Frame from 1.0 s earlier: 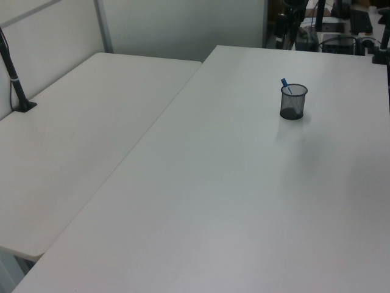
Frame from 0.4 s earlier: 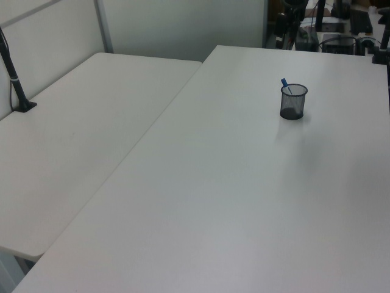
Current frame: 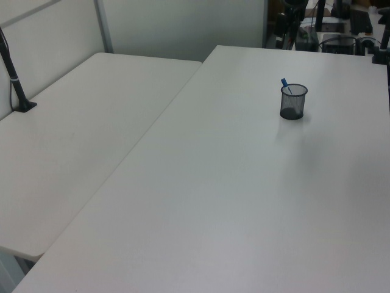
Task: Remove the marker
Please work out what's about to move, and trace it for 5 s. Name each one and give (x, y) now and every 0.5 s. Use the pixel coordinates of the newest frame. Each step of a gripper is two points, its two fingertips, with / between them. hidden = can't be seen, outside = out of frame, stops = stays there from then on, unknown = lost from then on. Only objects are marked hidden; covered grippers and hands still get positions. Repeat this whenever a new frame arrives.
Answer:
blue and white marker: (291, 96) (291, 96) (291, 96) (291, 96) (291, 96) (291, 96) (291, 96) (292, 94) (292, 84) (294, 72) (288, 96)
gripper: (292, 38)/(279, 48) (292, 38)/(279, 48) (292, 37)/(279, 47) (298, 35)/(294, 49) (299, 53)/(292, 68) (292, 72)/(283, 83) (286, 76)/(279, 85) (281, 83)/(279, 85) (281, 72)/(279, 74) (285, 47)/(283, 49) (276, 73)/(274, 75)

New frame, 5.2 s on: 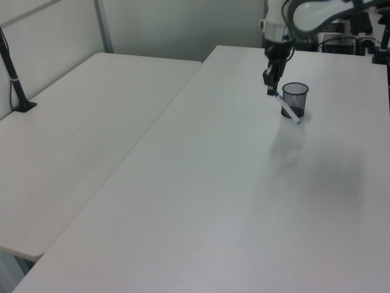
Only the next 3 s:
blue and white marker: (286, 106) (279, 130) (274, 139) (273, 145) stops
gripper: (272, 93)/(270, 95) (265, 118)/(263, 121) (255, 131)/(253, 133) (256, 130)/(250, 139) (263, 96)/(252, 109) (294, 51)/(281, 62) (305, 38)/(293, 49)

